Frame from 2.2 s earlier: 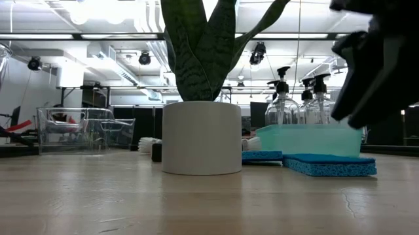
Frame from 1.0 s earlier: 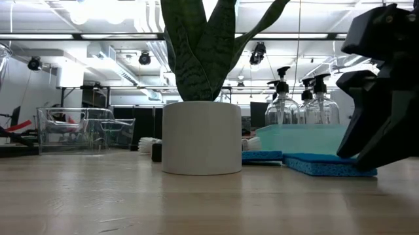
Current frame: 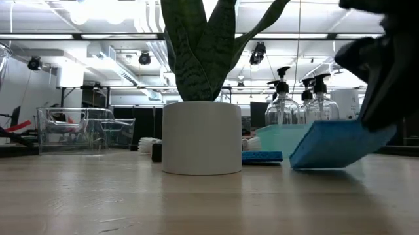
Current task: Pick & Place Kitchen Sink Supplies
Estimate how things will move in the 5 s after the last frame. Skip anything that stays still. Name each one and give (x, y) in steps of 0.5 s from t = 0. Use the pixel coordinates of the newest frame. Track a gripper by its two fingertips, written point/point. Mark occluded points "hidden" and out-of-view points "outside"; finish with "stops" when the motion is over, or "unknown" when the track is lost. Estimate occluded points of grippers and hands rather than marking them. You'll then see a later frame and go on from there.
blue sponge: (341, 144) (350, 36) hidden hidden hidden hidden hidden hidden hidden hidden hidden
robot's right gripper: (360, 126)/(359, 126) outside outside outside outside outside outside outside outside outside outside

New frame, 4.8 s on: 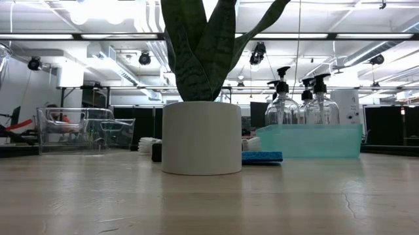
blue sponge: (253, 157) (253, 157) (253, 157) (253, 157) (253, 157) (253, 157) (252, 157) (252, 158) (276, 156) (317, 144) (350, 104)
black and clear dish brush: (247, 148) (247, 148) (247, 148) (247, 148) (247, 148) (247, 148) (247, 148) (247, 148) (251, 148) (255, 149) (258, 152)
robot's right gripper: outside outside (405, 44)/(388, 53) (318, 93)/(305, 92) (291, 119)/(286, 111) (274, 141)/(271, 128) (269, 162)/(268, 149) (272, 159)/(271, 157) (296, 153)/(296, 153) (346, 133)/(346, 133) (411, 47)/(410, 47)

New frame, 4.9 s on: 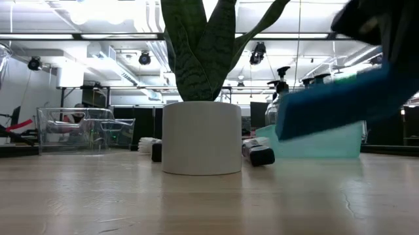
robot's right gripper: (397, 74)/(396, 75) outside outside outside outside outside outside outside outside outside outside

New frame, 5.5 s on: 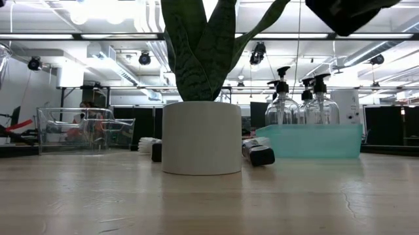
black brush with white bristles: (153, 149) (153, 149) (153, 149) (153, 149) (153, 149) (153, 149) (153, 149) (153, 149) (153, 149) (149, 148) (143, 147)
robot's left gripper: outside outside outside (124, 3)/outside (134, 28)/(141, 18) (141, 46)/(149, 38) (148, 64)/(157, 57) (147, 99)/(163, 92) (144, 130)/(164, 127) (146, 148)/(166, 147) (150, 148)/(161, 147)
robot's right gripper: (342, 17)/(342, 17) outside outside (360, 6)/(360, 6) (366, 16)/(366, 16) (357, 44)/(357, 44) (351, 50)/(351, 50) stops

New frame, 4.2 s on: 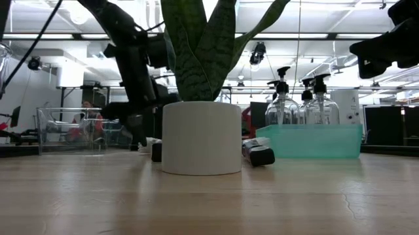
black brush with white bristles: (153, 149) (147, 148) (141, 147) (142, 110) (124, 76) (101, 78) (84, 99) (80, 110) (83, 115) (86, 120) (86, 127)
robot's left gripper: (148, 139)/(168, 135) (146, 150)/(164, 149) (153, 148)/(159, 147) (155, 116)/(162, 114) (134, 65)/(140, 63) (107, 69)/(112, 72) (90, 97)/(94, 101) (90, 111)/(94, 115) (100, 104)/(103, 108) (97, 115)/(100, 119) (92, 124)/(97, 130)

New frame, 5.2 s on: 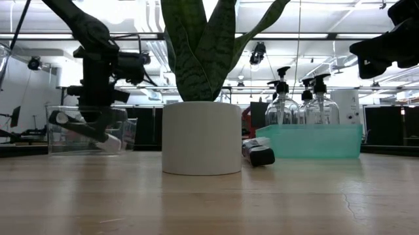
red dish brush: hidden hidden hidden hidden hidden hidden hidden hidden (165, 104) (115, 82) (92, 101)
robot's left gripper: (94, 123)/(100, 129) (110, 100)/(120, 101) (172, 86)/(181, 77) (193, 106)/(204, 101) (194, 126)/(205, 125) (191, 139)/(202, 140) (189, 147)/(199, 148) (187, 137)/(191, 138) (168, 98)/(171, 98) (107, 73)/(111, 74) (87, 96)/(90, 98)

